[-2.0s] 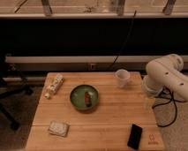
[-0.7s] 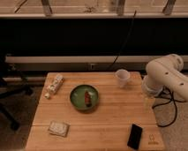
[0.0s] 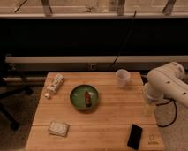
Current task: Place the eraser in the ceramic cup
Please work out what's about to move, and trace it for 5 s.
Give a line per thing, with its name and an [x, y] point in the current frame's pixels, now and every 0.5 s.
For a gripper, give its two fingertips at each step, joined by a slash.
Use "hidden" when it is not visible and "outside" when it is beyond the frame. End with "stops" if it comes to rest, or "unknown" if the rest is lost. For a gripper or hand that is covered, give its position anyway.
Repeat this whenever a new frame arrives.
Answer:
robot's right gripper: [145, 115]/[140, 93] [145, 120]/[139, 98] [143, 124]/[137, 102] [142, 127]/[135, 105] [141, 130]/[133, 107] [140, 132]/[130, 110] [140, 133]/[129, 112] [140, 135]/[128, 114] [141, 136]/[128, 115] [142, 138]/[128, 119] [142, 140]/[126, 121]

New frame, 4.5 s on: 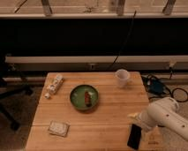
black eraser: [135, 137] [135, 136] [135, 135] [135, 134] [135, 133] [134, 132] [134, 131] [134, 130] [134, 124] [135, 118] [135, 112]
robot's right gripper: [142, 138]/[128, 119] [142, 140]/[126, 121] [143, 142]/[126, 124] [141, 141]/[128, 128] [138, 136]/[131, 129] [137, 133]/[133, 129] [137, 132]/[133, 127] [137, 129]/[133, 124] [138, 126]/[134, 121] [138, 119]/[134, 115] [138, 110]/[134, 107]

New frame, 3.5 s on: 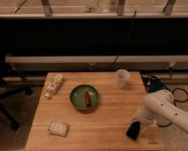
black eraser: [134, 130] [134, 124] [135, 118] [135, 112] [135, 106] [135, 100] [135, 94] [135, 88] [136, 82] [135, 79] [131, 78]
robot's right gripper: [137, 129]/[133, 124] [138, 126]/[134, 121] [138, 119]/[134, 115] [138, 110]/[134, 107] [138, 103]/[134, 100] [138, 97]/[134, 93] [138, 90]/[134, 87] [138, 85]/[134, 82] [138, 82]/[133, 79] [136, 82]/[132, 79] [132, 79]/[128, 76]

